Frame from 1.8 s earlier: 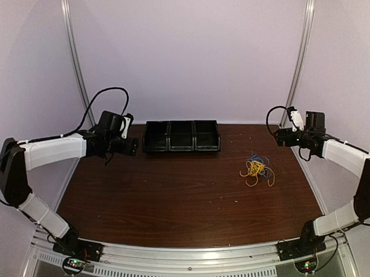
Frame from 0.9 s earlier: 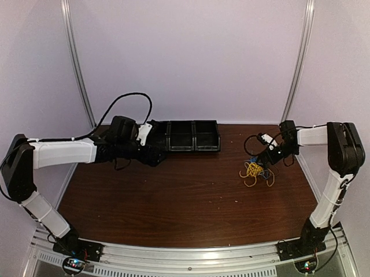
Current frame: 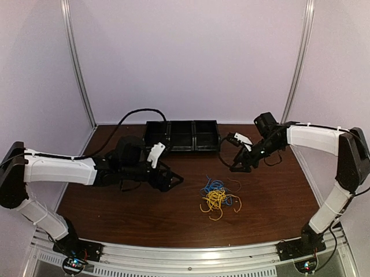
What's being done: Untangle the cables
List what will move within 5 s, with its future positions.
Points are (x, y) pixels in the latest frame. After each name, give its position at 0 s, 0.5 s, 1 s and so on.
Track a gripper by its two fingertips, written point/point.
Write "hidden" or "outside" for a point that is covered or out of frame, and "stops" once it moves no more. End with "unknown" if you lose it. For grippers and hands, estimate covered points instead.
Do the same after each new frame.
thin yellow cable: (223, 200) (223, 200) (223, 200) (223, 200) (223, 200) (223, 191) (223, 183) (222, 166) (231, 128) (252, 100) (236, 122)
yellow cable: (214, 201) (214, 201) (214, 201) (214, 201) (214, 201) (216, 195) (217, 191) (217, 195) (211, 199) (206, 202) (200, 202)
yellow cable: (216, 203) (216, 203) (216, 203) (216, 203) (216, 203) (218, 197) (221, 192) (220, 195) (213, 200) (209, 203) (202, 203)
yellow cable: (216, 198) (216, 198) (216, 198) (216, 198) (216, 198) (216, 192) (216, 190) (215, 194) (210, 198) (206, 200) (199, 200)
blue cable: (217, 189) (217, 189) (217, 189) (217, 189) (217, 189) (214, 185) (210, 187) (207, 193) (205, 190) (202, 189) (199, 188)
thin brown wire: (232, 186) (232, 186) (232, 186) (232, 186) (232, 186) (230, 185) (227, 185) (225, 186) (224, 189) (223, 190) (220, 191)
robot's left gripper: (169, 170)/(182, 180) (185, 177)/(197, 186) (188, 174)/(200, 183) (187, 176)/(199, 185) (187, 177)/(199, 186) (196, 176)/(207, 188) (216, 169)/(224, 179) (221, 172)/(224, 175) (214, 179)/(217, 182) (209, 184)/(212, 188) (198, 187)/(200, 189)
robot's right gripper: (230, 171)/(233, 162) (238, 192)/(238, 185) (230, 198)/(230, 191) (228, 198)/(228, 192) (226, 196)/(226, 192) (225, 188)/(225, 188) (223, 171)/(223, 171) (221, 135)/(221, 135) (253, 57)/(253, 57) (282, 30)/(282, 30) (275, 61)/(275, 61)

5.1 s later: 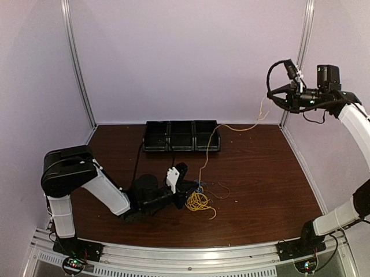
thin yellow cable: (228, 133) (241, 178) (241, 182) (242, 184) (242, 184) (238, 177) (225, 141) (216, 104) (205, 106) (206, 107) (208, 115)
yellow cable: (197, 201) (200, 200) (201, 202) (201, 202) (201, 202) (204, 204) stops
yellow cable: (200, 203) (202, 202) (203, 204) (203, 204) (203, 204) (206, 205) (210, 205) (209, 205) stops
yellow cable: (197, 200) (200, 199) (201, 200) (201, 200) (201, 200) (203, 203) (206, 203) (205, 202) stops
robot's left gripper: (196, 184)/(198, 186) (198, 182)/(199, 184) (193, 184)/(199, 189) (190, 185)/(196, 189) (198, 180)/(204, 185) (209, 185)/(214, 190) (207, 188)/(211, 192) (197, 187)/(203, 192) (176, 174)/(183, 180) (163, 174)/(172, 179) (158, 177)/(168, 182)
robot's right gripper: (267, 95)/(267, 95) (265, 158)/(271, 151) (236, 186)/(236, 172) (220, 184)/(218, 170) (217, 186)/(216, 181) (215, 173)/(215, 173) (223, 88)/(223, 88) (219, 52)/(219, 52) (212, 57)/(212, 57) (212, 62)/(212, 62) (214, 86)/(214, 86)

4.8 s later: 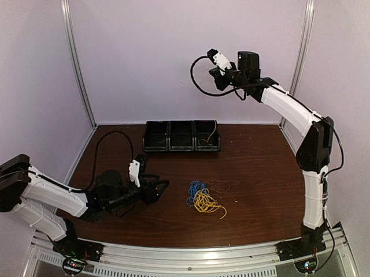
thin yellow cable: (206, 111) (212, 122) (207, 118) (204, 117) (204, 123) (206, 130) (208, 133) (208, 133) (206, 135) (205, 137) (206, 139)
robot's left gripper: (159, 177)/(168, 182) (158, 178)/(168, 184) (159, 180)/(168, 185) (159, 180)/(168, 185) (158, 179)/(168, 184) (158, 181)/(168, 185) (158, 182)/(167, 187) (158, 184)/(168, 188) (158, 183)/(168, 188) (158, 184)/(168, 189) (160, 186)/(169, 190)
robot's right gripper: (211, 73)/(211, 73) (220, 103)/(220, 103) (213, 93)/(213, 93) (207, 88)/(207, 88) (209, 103)/(209, 103) (216, 116)/(216, 116) (219, 118)/(219, 118) (222, 119)/(222, 119) (208, 129)/(208, 129) (210, 134)/(211, 132) (212, 132)/(219, 125)

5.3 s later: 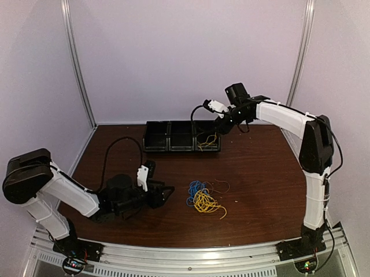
yellow cable: (205, 203) (205, 203) (205, 203) (205, 203) (205, 203) (205, 203) (205, 203) (205, 203) (202, 193) (197, 173) (194, 148)
yellow cable: (208, 204) (208, 204) (208, 204) (208, 204) (208, 204) (208, 204) (208, 204) (207, 205) (203, 197) (200, 183) (206, 180)
yellow cable: (203, 200) (203, 200) (203, 200) (203, 200) (203, 200) (203, 200) (203, 200) (203, 201) (201, 196) (198, 186) (205, 186)
blue cable: (197, 192) (197, 192) (197, 192) (197, 192) (197, 192) (197, 192) (197, 192) (196, 192) (195, 193) (193, 195) (197, 205)
thin brown wire: (219, 187) (219, 187) (219, 187) (219, 187) (219, 187) (219, 187) (219, 187) (219, 187) (218, 187) (216, 189) (212, 201)
robot's left gripper: (165, 184)/(174, 188) (165, 183)/(174, 188) (165, 183)/(174, 188) (164, 184)/(174, 188) (163, 183)/(173, 188) (169, 178)/(181, 184) (171, 181)/(182, 186) (170, 181)/(182, 186) (171, 182)/(181, 189) (188, 171)/(195, 184) (205, 175)/(209, 181)
robot's right gripper: (212, 130)/(217, 123) (205, 154)/(209, 148) (201, 152)/(204, 148) (202, 140)/(202, 140) (206, 145)/(211, 139) (224, 168)/(225, 160) (222, 205)/(221, 196) (217, 211)/(216, 205) (213, 197)/(213, 197) (199, 166)/(199, 166) (191, 128)/(191, 128)

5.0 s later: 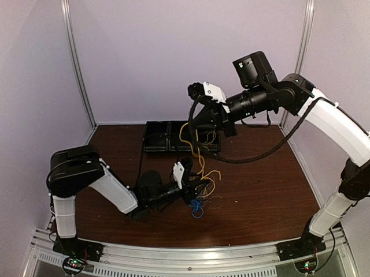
yellow cable: (194, 146) (198, 66) (203, 95) (204, 102) (204, 116) (205, 122) (206, 126) (207, 131) (206, 135) stops
yellow cable: (206, 180) (216, 197) (218, 200) stops
yellow cable: (206, 186) (213, 198) (215, 200) stops
thin brown wire: (212, 201) (221, 213) stops
robot's left gripper: (205, 175)/(209, 181) (191, 187)/(195, 191) (180, 173)/(190, 183) (171, 174)/(183, 182) (164, 173)/(177, 181) (158, 174)/(171, 182) (157, 176)/(171, 184) (158, 178)/(171, 186) (158, 178)/(171, 185) (158, 179)/(171, 186) (160, 180)/(173, 188)
robot's right gripper: (191, 126)/(191, 126) (219, 50)/(219, 50) (218, 85)/(218, 85) (215, 91)/(215, 91) (210, 104)/(210, 104) (214, 110)/(214, 110) (218, 114)/(218, 114) (213, 123)/(213, 123) (209, 134)/(209, 134) (208, 136)/(211, 134) (218, 132)/(224, 126)

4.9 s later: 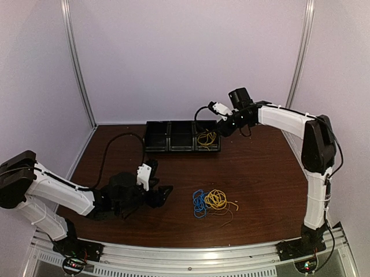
yellow cable: (218, 200) (218, 200) (218, 200) (219, 201) (219, 201) (215, 192) (210, 181) (208, 144) (224, 111) (246, 98) (276, 89)
yellow cable: (215, 200) (215, 200) (215, 200) (216, 201) (216, 200) (213, 196) (211, 190) (207, 189) (197, 192) (194, 190) (193, 190)
thin brown wire: (222, 215) (222, 215) (222, 215) (222, 215) (222, 215) (221, 211) (220, 208) (219, 204) (215, 203) stops
robot's left gripper: (159, 180)/(172, 187) (178, 185)/(188, 193) (188, 190)/(195, 198) (186, 189)/(193, 197) (184, 190)/(191, 198) (184, 190)/(192, 198) (206, 166)/(215, 176) (212, 181)/(215, 184) (191, 191)/(195, 195) (185, 188)/(190, 192) (177, 185)/(183, 190)
robot's right gripper: (215, 132)/(221, 126) (227, 163)/(229, 157) (219, 193)/(218, 187) (214, 198)/(213, 191) (215, 195)/(214, 188) (213, 193)/(213, 193) (206, 166)/(206, 166) (209, 97)/(209, 97) (256, 20)/(256, 20) outside (284, 62)/(284, 62)

